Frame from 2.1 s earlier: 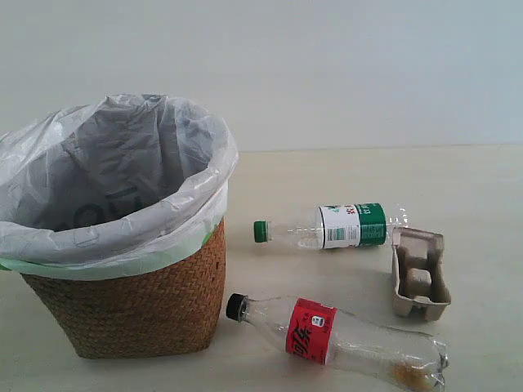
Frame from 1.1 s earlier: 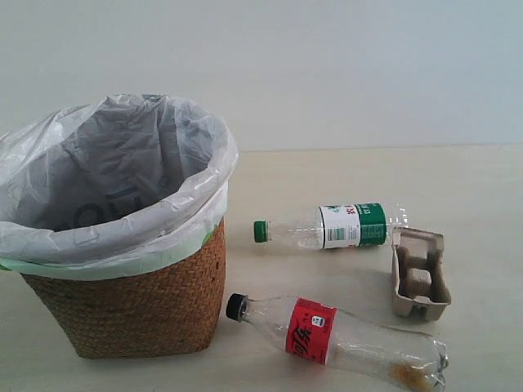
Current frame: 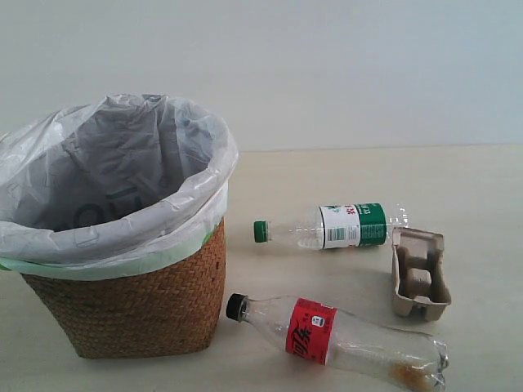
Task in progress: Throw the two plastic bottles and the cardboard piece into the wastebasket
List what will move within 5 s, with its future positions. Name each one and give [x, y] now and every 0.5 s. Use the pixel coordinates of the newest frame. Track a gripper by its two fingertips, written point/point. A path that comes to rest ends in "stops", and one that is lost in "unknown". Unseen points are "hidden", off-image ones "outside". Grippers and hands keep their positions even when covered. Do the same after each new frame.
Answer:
clear cola bottle with red label: [340, 341] [340, 341] [340, 341] [340, 341] [340, 341] [340, 341] [340, 341] [340, 341] [340, 340] [343, 336] [338, 308]
robot's right gripper: outside outside [497, 255]/[497, 255] [490, 269]/[491, 268] [449, 305]/[449, 305] [415, 316]/[421, 305] [387, 356]/[397, 309] [397, 355]/[404, 307] [389, 372]/[398, 326] [378, 384]/[389, 340] [362, 390]/[377, 353]

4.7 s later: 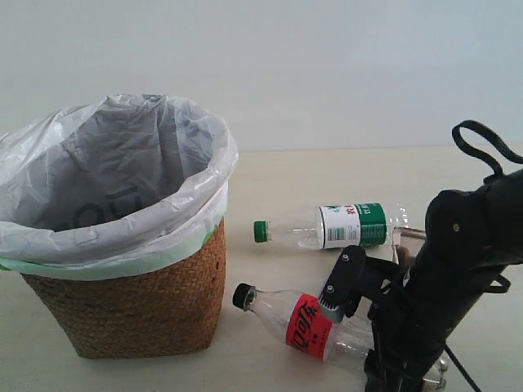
clear cola bottle with red label: [342, 336] [334, 289] [375, 149] [407, 42] [387, 61] [289, 57] [191, 54] [122, 128] [80, 233] [122, 238] [147, 241]
robot's right gripper: outside/[386, 354] [348, 351]/[371, 320] [355, 103]/[399, 95] [354, 92]/[403, 84] [386, 118]/[435, 111] [474, 124]/outside outside [217, 2]/[300, 17] [352, 68]/[430, 62] [409, 201]/[492, 194] [391, 248]/[467, 248]

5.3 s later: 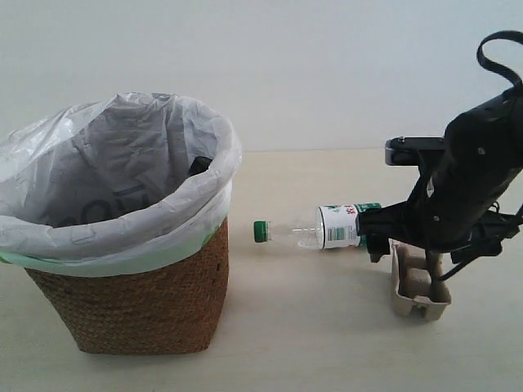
brown molded cardboard tray: [420, 274] [420, 274] [417, 275] [424, 257] [434, 235] [441, 216] hidden hidden hidden hidden hidden
robot's right gripper: [377, 255]/[449, 255] [373, 271]/[442, 274] [384, 274]/[429, 276] [384, 274]/[429, 276] [388, 280]/[422, 281] [459, 201]/[488, 199] [448, 191]/[477, 193] outside [291, 76]/[374, 61] [348, 152]/[423, 120] [342, 135]/[403, 118]

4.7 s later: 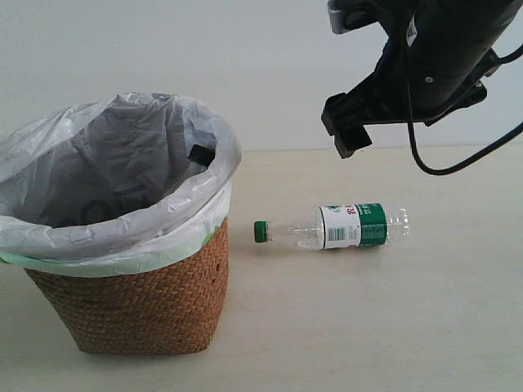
clear water bottle with green cap: [333, 227] [333, 227] [333, 227] [332, 221] [331, 216] [340, 221] [346, 224] [328, 183] [311, 131] [454, 33] [412, 54]
robot's right gripper: [344, 148]/[419, 119] [356, 163]/[366, 159] [352, 200]/[374, 169] [351, 237]/[367, 198] [350, 239]/[361, 203] [361, 261]/[374, 218] [366, 259]/[379, 226] [323, 216]/[351, 192] [294, 178]/[331, 168] [409, 84]/[457, 87] [375, 104]/[423, 104]

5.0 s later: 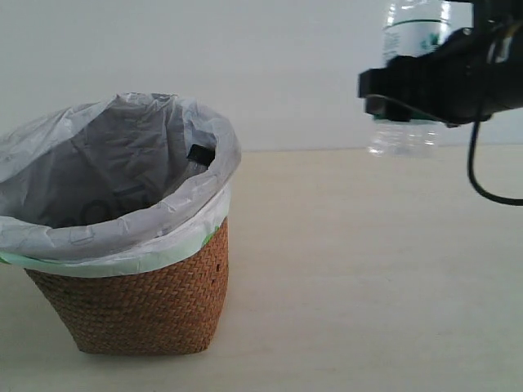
clear cola bottle with red label: [151, 233] [151, 233] [151, 233] [151, 233] [151, 233] [151, 233] [165, 230] stops
clear water bottle with green cap: [412, 54] [321, 12] [405, 31] [489, 50] [521, 90] [399, 96] [105, 222] stops
robot's right gripper: [375, 104]/[423, 104] [280, 47]/[333, 53] [339, 79]/[392, 75] [481, 93]/outside [500, 134]/outside [380, 146]/[427, 145] [276, 49]/[359, 59] [313, 92]/[353, 89] [338, 113]/[339, 113] [429, 115]/[430, 115] [482, 184]/[483, 184]

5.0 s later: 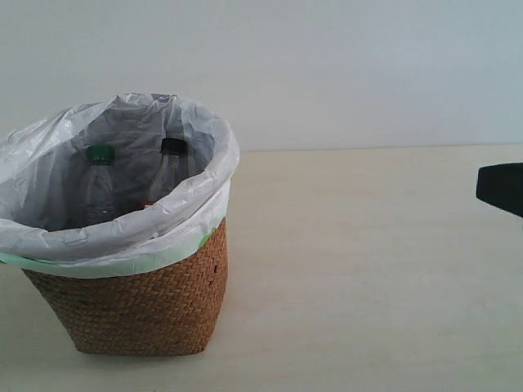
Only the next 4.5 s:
robot's right gripper: [482, 184]/[483, 184] outside outside outside outside stops

